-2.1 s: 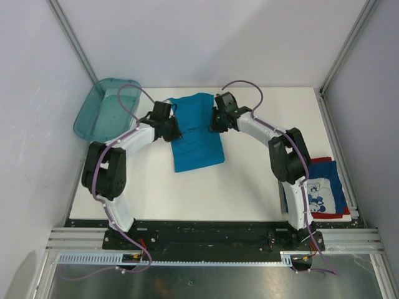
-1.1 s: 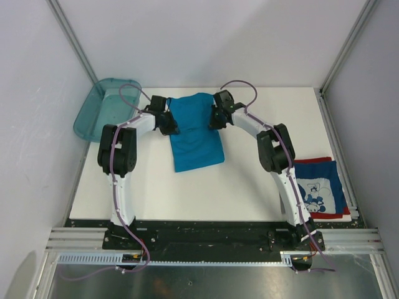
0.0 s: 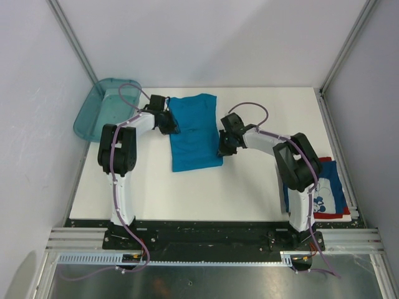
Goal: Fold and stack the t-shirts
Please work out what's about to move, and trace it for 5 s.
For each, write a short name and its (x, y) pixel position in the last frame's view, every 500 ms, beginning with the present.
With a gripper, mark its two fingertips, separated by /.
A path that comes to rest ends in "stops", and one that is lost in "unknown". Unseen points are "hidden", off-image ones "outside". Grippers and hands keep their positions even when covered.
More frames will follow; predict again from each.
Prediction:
teal t-shirt: (195, 132) (195, 132) (195, 132) (194, 132) (193, 132) (193, 133) (194, 141) (197, 153) (198, 147) (198, 137) (199, 126)
robot's left gripper: (177, 132)/(177, 132) (171, 130)/(176, 128) (169, 156)/(175, 154) (172, 167)/(178, 164) (171, 170)/(177, 168) (173, 170)/(177, 169) (173, 175)/(173, 175) (174, 188)/(174, 188) (175, 167)/(175, 167) (173, 118)/(173, 118) (176, 112)/(178, 110)
robot's right gripper: (218, 155)/(219, 155) (220, 151)/(222, 152) (220, 159)/(223, 159) (219, 162)/(223, 163) (216, 164)/(220, 165) (217, 165)/(217, 165) (218, 170)/(218, 170) (219, 185)/(219, 185) (226, 164)/(226, 164) (217, 116)/(217, 116) (220, 109)/(225, 112)

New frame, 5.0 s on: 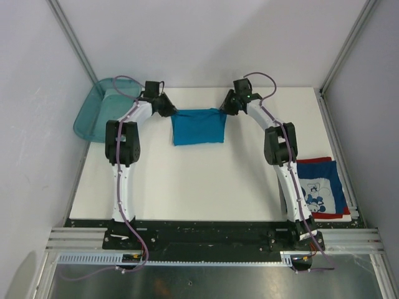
teal t-shirt: (199, 126) (199, 126) (199, 126) (197, 124) (194, 121) (193, 121) (193, 121) (192, 122) stops
robot's left gripper: (176, 113)/(178, 112) (171, 111)/(173, 110) (182, 114)/(182, 114) (177, 112)/(183, 107) (172, 111)/(182, 103) (166, 114)/(175, 107) (169, 135)/(177, 130) (169, 139)/(176, 134) (166, 141)/(172, 138) (161, 139)/(168, 135) (165, 144)/(171, 140)
robot's right gripper: (220, 110)/(223, 112) (223, 103)/(226, 105) (211, 110)/(212, 110) (212, 106)/(213, 106) (217, 101)/(219, 102) (222, 110)/(226, 112) (213, 128)/(218, 130) (215, 132)/(220, 133) (217, 133)/(222, 135) (211, 132)/(216, 133) (213, 135)/(216, 136)

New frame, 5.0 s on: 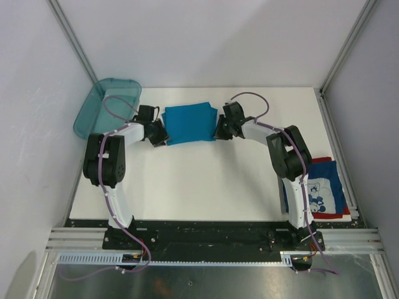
teal t-shirt: (190, 123) (188, 129) (182, 161) (183, 168) stops
stack of folded navy printed and red t-shirts: (315, 188) (315, 188) (315, 188) (315, 188) (315, 188) (315, 188) (315, 188) (315, 188) (315, 188) (311, 186) (282, 161)
robot's left gripper: (166, 144)/(171, 141) (169, 149)/(169, 149) (156, 176)/(156, 176) (145, 187)/(158, 175) (144, 160)/(163, 152) (161, 161)/(180, 157) (165, 161)/(183, 157) stops
robot's right gripper: (213, 137)/(215, 137) (214, 142)/(214, 142) (204, 183)/(204, 183) (208, 181)/(218, 183) (266, 167)/(277, 172) (279, 163)/(289, 166) (278, 161)/(289, 163) (278, 165)/(289, 165) (282, 167)/(290, 166) (285, 166)/(285, 166) (257, 138)/(257, 138)

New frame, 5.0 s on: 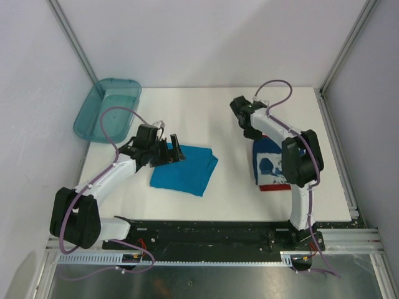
teal t-shirt: (183, 168) (183, 168) (183, 168) (183, 168) (183, 168) (183, 168) (183, 168) (183, 167) (187, 163) (204, 151) (235, 134)
stack of folded navy printed and red t-shirts: (282, 161) (273, 155) (266, 150) stops
robot's left gripper: (167, 162)/(185, 158) (165, 164)/(183, 160) (145, 172)/(161, 161) (144, 178)/(160, 167) (145, 181)/(160, 169) (146, 183)/(161, 172) (152, 183)/(159, 177) (159, 174)/(159, 174) (167, 164)/(167, 164) (179, 152)/(179, 152) (212, 140)/(212, 140)
robot's right gripper: (259, 140)/(259, 140) (235, 131)/(244, 133) (215, 131)/(229, 137) (203, 152)/(218, 157) (204, 155)/(219, 160) (205, 157)/(215, 161) (207, 160)/(208, 160) (206, 158)/(206, 158) (204, 150)/(204, 150) (215, 136)/(215, 136) (253, 116)/(253, 116)

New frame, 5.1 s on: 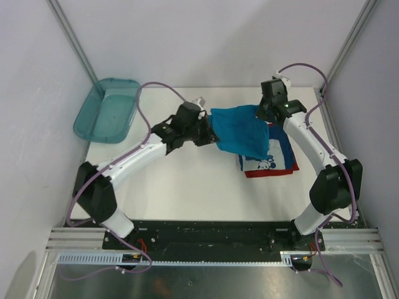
teal t-shirt: (242, 130) (265, 136) (269, 138) (269, 143) (266, 144) (266, 145) (266, 145) (271, 148) (291, 163) (300, 171) (300, 171)
stack of folded navy printed and red t-shirts: (266, 150) (266, 150) (266, 150) (266, 150) (266, 150) (266, 150) (266, 150) (271, 153) (291, 169) (300, 176) (300, 176)
robot's left gripper: (220, 140)/(220, 140) (244, 146)/(244, 146) (247, 150)/(247, 150) (248, 160)/(250, 160) (235, 169)/(243, 169) (213, 159)/(220, 157) (198, 157)/(205, 155) (196, 156)/(203, 154) (196, 156)/(203, 154) (194, 159)/(201, 157) (173, 148)/(191, 145)
robot's right gripper: (261, 115)/(261, 115) (280, 118)/(280, 118) (286, 119)/(286, 119) (281, 120)/(294, 125) (278, 112)/(292, 119) (243, 123)/(255, 128) (222, 128)/(234, 131) (231, 132)/(242, 137) (252, 146)/(263, 152) (256, 146)/(268, 153) (224, 134)/(242, 139)

